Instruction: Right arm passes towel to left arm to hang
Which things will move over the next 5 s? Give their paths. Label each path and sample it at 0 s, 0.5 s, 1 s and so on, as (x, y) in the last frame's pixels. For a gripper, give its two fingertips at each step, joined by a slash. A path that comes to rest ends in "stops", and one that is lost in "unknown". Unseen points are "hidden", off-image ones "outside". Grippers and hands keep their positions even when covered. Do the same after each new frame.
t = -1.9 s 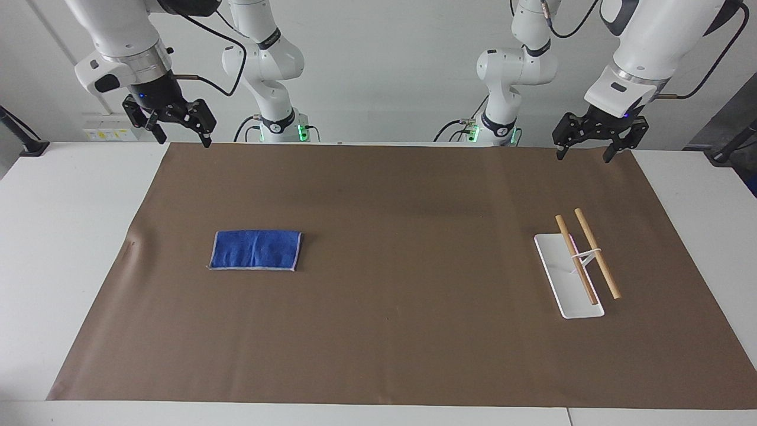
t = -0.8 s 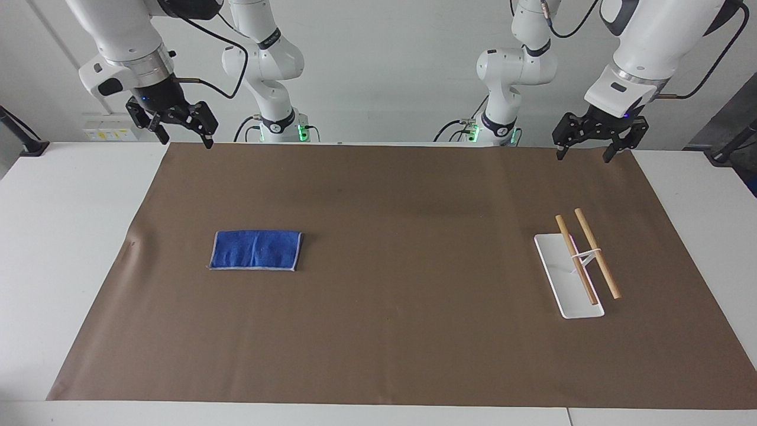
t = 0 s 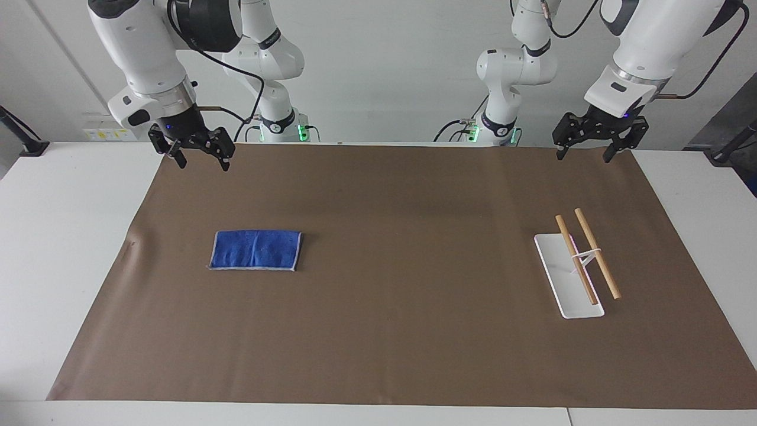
blue towel: (255, 250) (255, 250) (255, 250) (255, 250) (255, 250) (256, 250) (259, 252) (270, 254) (288, 248) (322, 228) (350, 209)
robot's right gripper: (186, 167)/(225, 169) (208, 212)/(244, 213) (221, 240)/(254, 239) (232, 251)/(263, 250) (233, 253)/(265, 252) (234, 254)/(265, 252) (244, 256)/(258, 256) (255, 256)/(258, 256) (273, 247)/(276, 247) (307, 225)/(309, 225) (338, 204)/(340, 202)

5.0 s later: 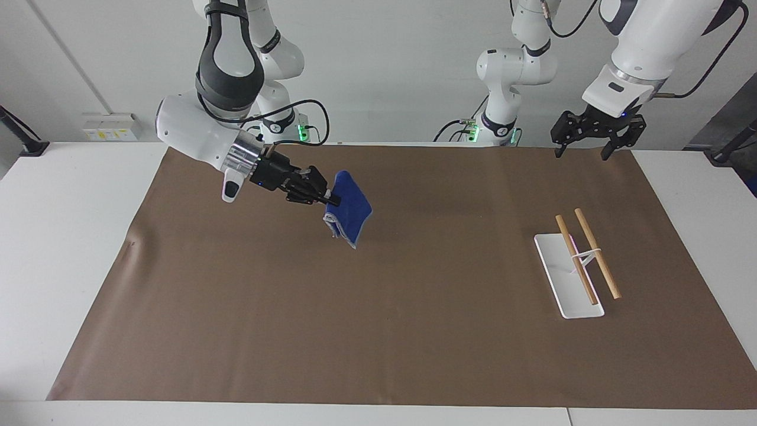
blue towel: (348, 209) (397, 192) (412, 186) (413, 186) (412, 186) (416, 188) (422, 204) (475, 245) (550, 273) (594, 276) (608, 271)
robot's left gripper: (560, 155)/(603, 157) (523, 164)/(558, 163) (462, 170)/(482, 162) (440, 188)/(440, 175) (428, 195)/(419, 181) (428, 197)/(427, 197) (440, 204)/(440, 204) (486, 243)/(486, 243) (572, 273)/(571, 272) (626, 274)/(625, 273) (652, 269)/(651, 269)
robot's right gripper: (337, 204)/(338, 203) (382, 188)/(383, 186) (399, 182)/(400, 180) (399, 182)/(400, 181) (399, 182)/(400, 181) (399, 182)/(400, 181) (391, 192)/(396, 185) (342, 219)/(368, 208) (269, 229)/(305, 227) (216, 197)/(256, 200) (167, 146)/(208, 152)

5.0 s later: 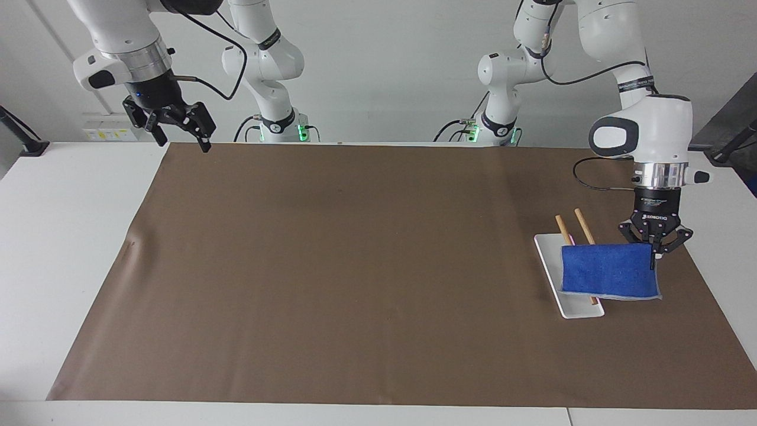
blue towel: (609, 271) (606, 271) (597, 273) (595, 275) (589, 281) stops
robot's left gripper: (653, 268)/(652, 268) (665, 266)/(648, 263) (684, 262)/(639, 254) (684, 252)/(636, 239) (677, 234)/(630, 219) (603, 240)/(572, 219) (562, 225)/(555, 204) (573, 198)/(598, 188) (582, 177)/(628, 176) (575, 151)/(621, 154) (574, 149)/(618, 152)

